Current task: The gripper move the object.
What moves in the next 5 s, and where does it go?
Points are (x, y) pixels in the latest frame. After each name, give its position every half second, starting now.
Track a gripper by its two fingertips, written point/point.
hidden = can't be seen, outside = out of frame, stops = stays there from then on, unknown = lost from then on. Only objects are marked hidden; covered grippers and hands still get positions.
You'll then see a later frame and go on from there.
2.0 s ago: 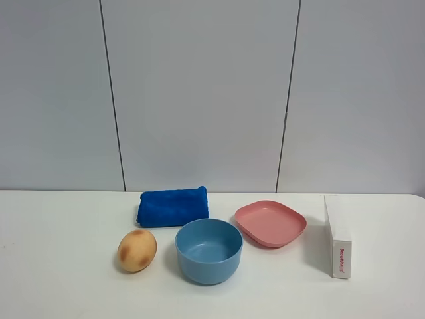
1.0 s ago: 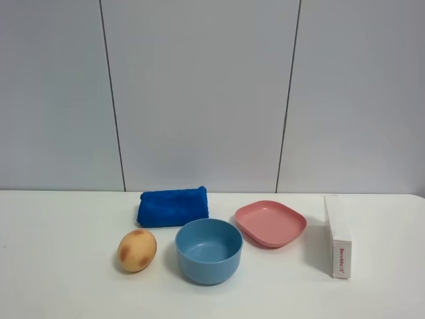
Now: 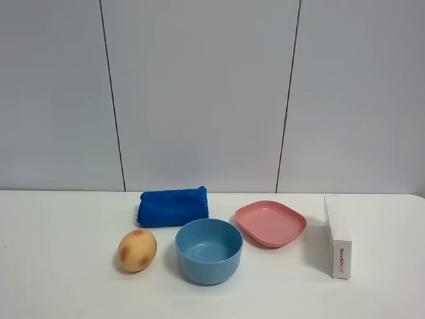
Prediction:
blue bowl: (209, 251) (209, 251) (209, 251) (209, 251) (209, 251) (209, 251) (209, 251) (209, 251) (209, 253) (234, 202) (257, 145)
black robot gripper: outside outside outside (175, 167)/(169, 159) (192, 197)/(185, 187) (200, 212)/(193, 201) (203, 232)/(196, 218) (204, 245)/(197, 231) (203, 234)/(199, 233) (217, 189)/(213, 191) (231, 145)/(226, 146)

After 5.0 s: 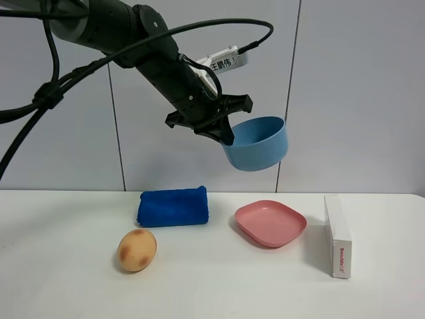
blue bowl: (256, 144) (269, 163) (270, 188) (270, 185) (272, 202) (270, 213) stops
black robot gripper: (230, 144)/(225, 144) (244, 163)/(240, 163) (247, 184)/(243, 184) (250, 179)/(245, 180) (253, 191)/(249, 191) (261, 198)/(247, 194) (244, 145)/(219, 135) (178, 104)/(142, 88) (53, 122)/(12, 104) outside outside

